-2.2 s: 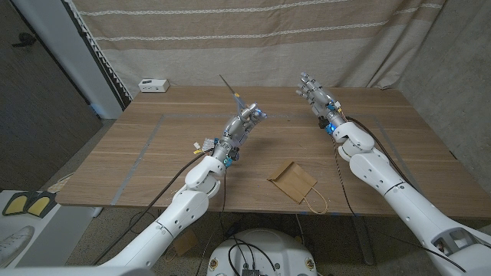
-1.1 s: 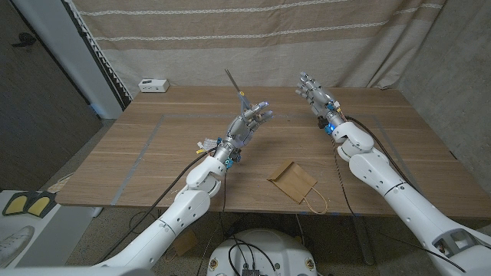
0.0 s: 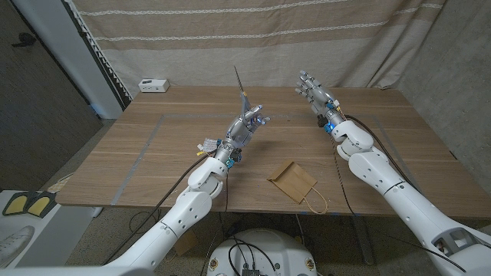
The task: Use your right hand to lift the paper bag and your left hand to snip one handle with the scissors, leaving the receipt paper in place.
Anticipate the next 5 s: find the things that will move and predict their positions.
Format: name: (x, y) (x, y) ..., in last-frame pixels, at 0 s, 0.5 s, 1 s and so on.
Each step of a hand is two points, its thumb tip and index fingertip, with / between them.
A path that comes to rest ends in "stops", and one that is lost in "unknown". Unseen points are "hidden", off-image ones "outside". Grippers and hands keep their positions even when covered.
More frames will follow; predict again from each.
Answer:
blue-handled scissors: (245, 100) (245, 101) (244, 102) (242, 105) (239, 108) (236, 111) (234, 113) (233, 116) (232, 119) (231, 121) (231, 123)
left robot hand: (261, 106)/(269, 119) (260, 106)/(268, 120) (257, 107)/(264, 117) (251, 106)/(258, 112) (245, 105)/(256, 114) (241, 104)/(254, 117) (239, 105)/(254, 121) (238, 105)/(254, 124) stops
right robot hand: (302, 85)/(302, 71) (304, 84)/(304, 70) (305, 82)/(304, 68) (305, 81)/(304, 66) (305, 80)/(304, 65) (306, 79)/(305, 64) (307, 78)/(307, 64) (309, 78)/(309, 64) stops

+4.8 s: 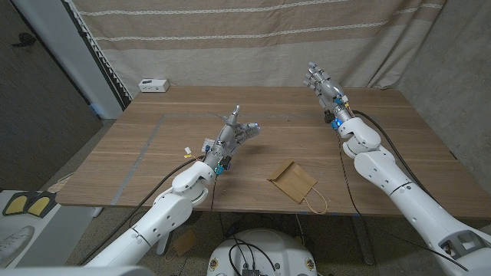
blue-handled scissors: (231, 123) (231, 123) (231, 123) (231, 120) (232, 118) (231, 119) (233, 118) (234, 115) (235, 112) stops
left robot hand: (238, 106)/(256, 125) (239, 106)/(254, 124) (242, 108)/(253, 125) (243, 109)/(251, 127) (244, 109)/(250, 127) (244, 109)/(250, 124) (245, 108)/(252, 123) (245, 108)/(255, 120) (246, 109)/(259, 116) (248, 109)/(261, 115) (250, 110)/(262, 116)

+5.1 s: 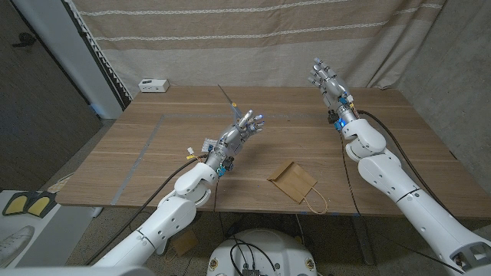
blue-handled scissors: (236, 111) (237, 111) (237, 111) (238, 110) (240, 109) (243, 108) (245, 106) (247, 105) stops
left robot hand: (251, 110)/(262, 116) (251, 110)/(264, 120) (252, 109)/(265, 123) (254, 107)/(265, 116) (257, 105)/(266, 109) (261, 104)/(270, 102) (264, 105)/(272, 102) (267, 105)/(274, 102) (269, 106)/(272, 107) (269, 107)/(272, 117) (269, 109)/(272, 120)
right robot hand: (316, 74)/(316, 59) (316, 75)/(316, 60) (316, 76)/(317, 61) (317, 75)/(318, 60) (318, 74)/(319, 59) (319, 74)/(320, 59) (320, 74)/(320, 58) (320, 73)/(321, 57) (322, 73)/(322, 57) stops

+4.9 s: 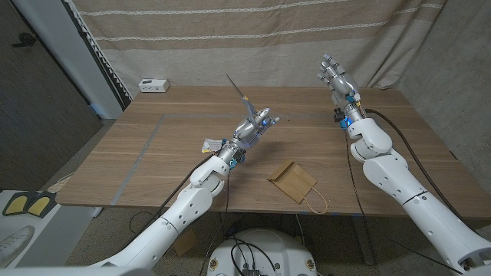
blue-handled scissors: (249, 105) (250, 106) (251, 106) (251, 106) (247, 105) (243, 104) (242, 103) (241, 103) (238, 102) stops
left robot hand: (269, 109)/(272, 120) (269, 110)/(272, 120) (268, 110)/(271, 119) (264, 107)/(270, 113) (257, 102)/(269, 112) (250, 96)/(268, 112) (247, 94)/(268, 112) (247, 93)/(269, 112) (245, 90)/(266, 115) (244, 88)/(263, 118) (243, 86)/(260, 120)
right robot hand: (325, 71)/(325, 55) (325, 70)/(327, 53) (325, 68)/(327, 51) (325, 67)/(327, 50) (326, 67)/(327, 50) (326, 67)/(327, 50) (327, 67)/(329, 50) (329, 66)/(331, 50) (330, 66)/(333, 49) (333, 66)/(336, 48) (335, 65)/(339, 47)

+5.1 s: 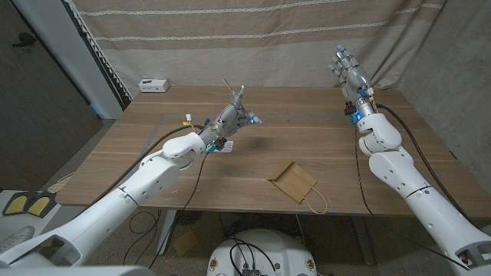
blue-handled scissors: (237, 100) (239, 100) (238, 101) (238, 104) (240, 107) (241, 109) (239, 111) (236, 112) (234, 113) (232, 114) (228, 115)
left robot hand: (243, 86)/(259, 120) (245, 86)/(255, 119) (246, 88)/(254, 122) (247, 91)/(252, 126) (249, 95)/(251, 130) (251, 98)/(249, 133) (250, 99)/(247, 135) (247, 100)/(244, 136) (244, 100)/(241, 136) (242, 102)/(237, 137) (239, 103)/(233, 138)
right robot hand: (335, 65)/(339, 47) (339, 63)/(344, 44) (342, 62)/(347, 44) (345, 62)/(350, 44) (347, 65)/(352, 46) (348, 67)/(353, 48) (347, 70)/(351, 51) (343, 73)/(346, 54) (340, 74)/(341, 57) (338, 77)/(339, 61) (336, 80)/(336, 65)

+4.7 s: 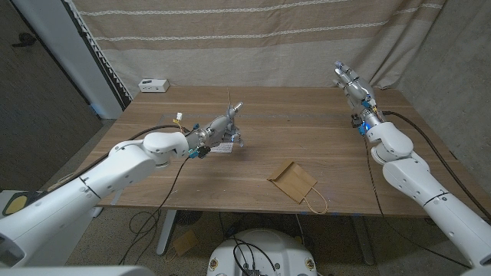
blue-handled scissors: (231, 115) (226, 114) (222, 114) (219, 114) (219, 116) (221, 117) (222, 117) (223, 118) (223, 118) stops
left robot hand: (242, 103)/(236, 138) (237, 102)/(232, 138) (233, 102)/(228, 137) (231, 102)/(226, 138) (231, 104)/(227, 139) (232, 104)/(228, 139) (233, 105)/(229, 140) (234, 105)/(229, 140) (234, 106)/(229, 140) stops
right robot hand: (338, 79)/(338, 63) (335, 81)/(336, 66) (332, 82)/(334, 70) (326, 85)/(327, 74) (316, 90)/(318, 80) (310, 99)/(311, 87) (303, 107)/(303, 94) (300, 115)/(301, 98) (298, 122)/(299, 103) (300, 129)/(298, 109) (302, 135)/(298, 113)

